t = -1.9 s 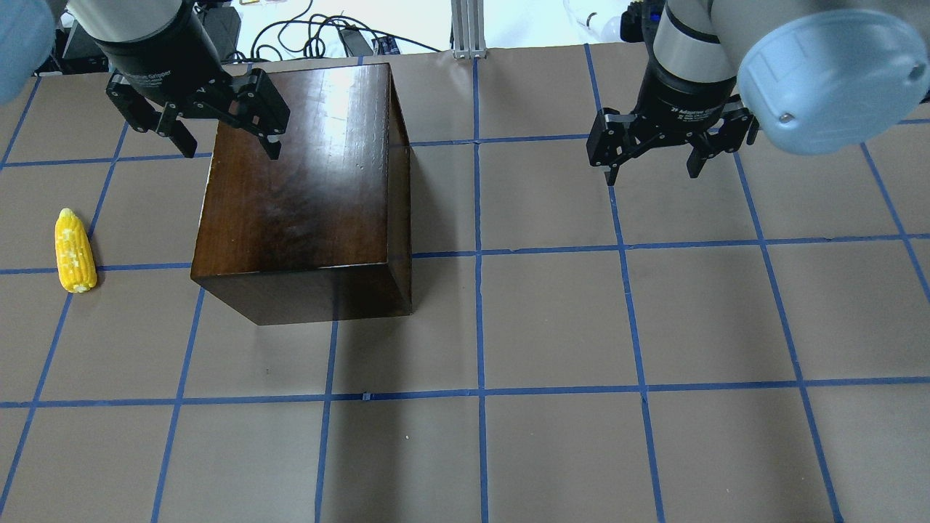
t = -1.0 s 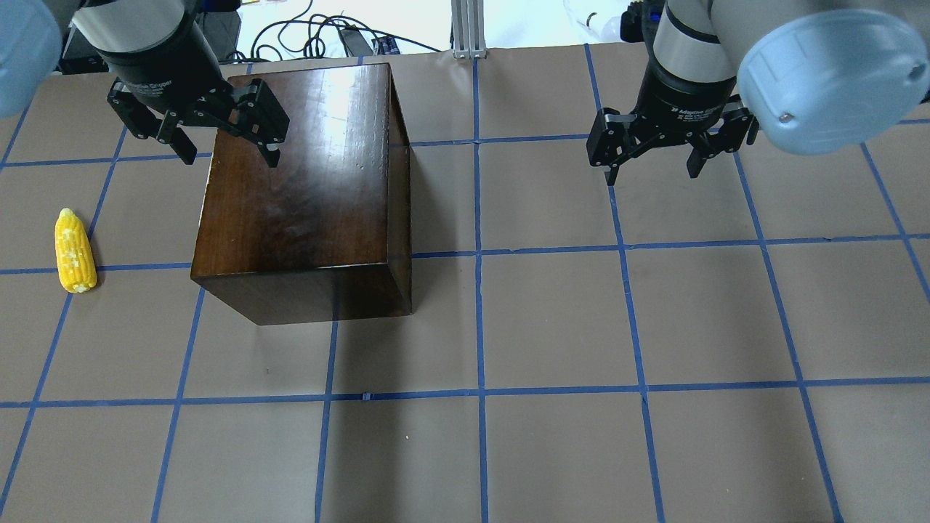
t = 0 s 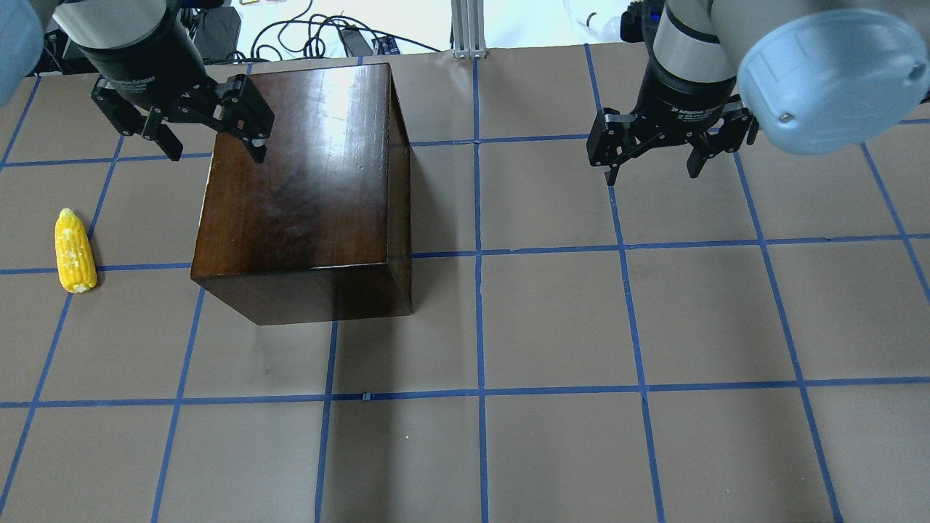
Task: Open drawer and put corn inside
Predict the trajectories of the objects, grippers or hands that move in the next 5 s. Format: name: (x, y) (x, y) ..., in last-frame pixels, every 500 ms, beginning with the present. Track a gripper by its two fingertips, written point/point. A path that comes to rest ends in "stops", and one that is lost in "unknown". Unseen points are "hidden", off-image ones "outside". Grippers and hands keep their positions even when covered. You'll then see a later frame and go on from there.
robot's left gripper: (183, 154)/(259, 156) (133, 141)/(207, 143) (89, 146)/(154, 149) (105, 163)/(157, 167) (135, 176)/(180, 176) (150, 180)/(193, 176) (156, 190)/(201, 180) (169, 198)/(211, 187) (175, 200)/(216, 189) stops

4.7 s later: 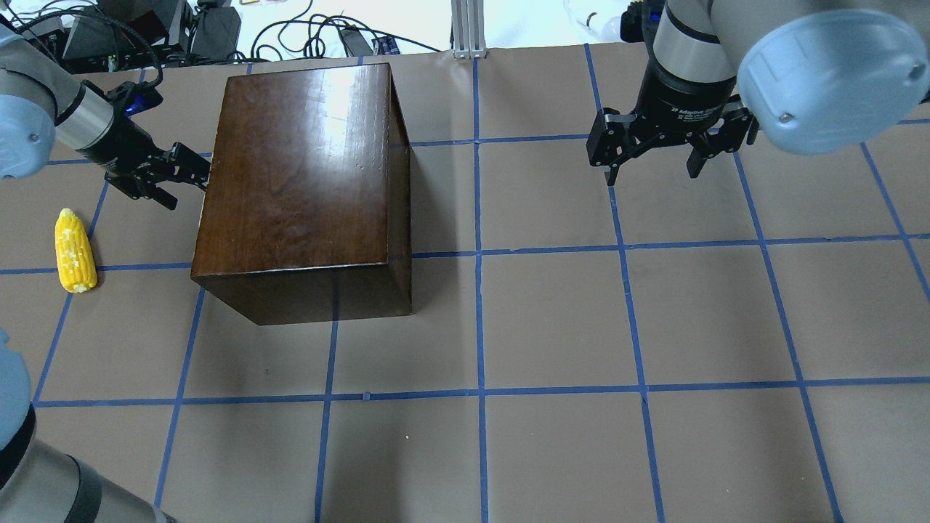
wooden drawer with dark front: hidden (292, 193) (274, 194) (258, 196) (244, 197) (236, 198) stops
robot's left gripper: (179, 205)/(220, 194) (176, 204)/(217, 194) (156, 206)/(196, 195) (139, 206)/(180, 194) (121, 210)/(162, 196) (114, 210)/(155, 197) (104, 206)/(146, 193) (60, 206)/(108, 196) (38, 220)/(88, 211) (40, 244)/(87, 233) (51, 253)/(96, 242)

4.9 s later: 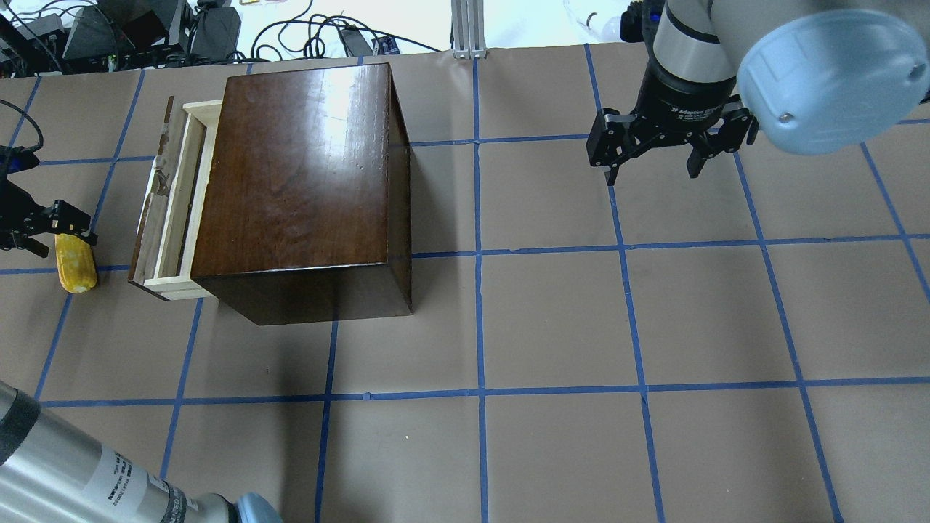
yellow corn cob: (74, 251) (74, 251) (75, 249) (74, 246) (53, 229) (38, 196) (73, 155) (135, 139) (167, 145) (173, 159) (178, 171)
robot's left gripper: (50, 252)/(95, 241) (55, 254)/(98, 244) (67, 252)/(93, 247) (72, 249)/(85, 246) (51, 231)/(64, 229) (36, 198)/(50, 196) (72, 153)/(87, 154) (137, 140)/(151, 142) (167, 147)/(180, 150) (174, 165)/(187, 166) (175, 172)/(188, 173)

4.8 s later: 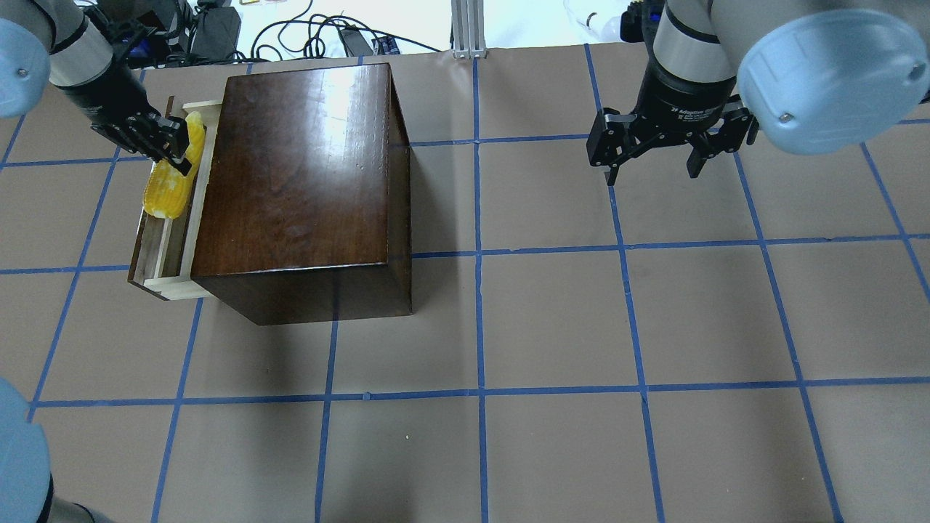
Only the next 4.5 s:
yellow corn cob: (176, 167) (181, 176) (186, 184) (192, 193) stops
robot's left gripper: (174, 169)/(187, 171) (175, 174)/(189, 175) (153, 168)/(199, 172) (139, 156)/(190, 160) (118, 136)/(181, 136) (181, 127)/(254, 127) (227, 157)/(298, 158) (230, 152)/(301, 153) (225, 152)/(298, 152) (221, 155)/(295, 155)

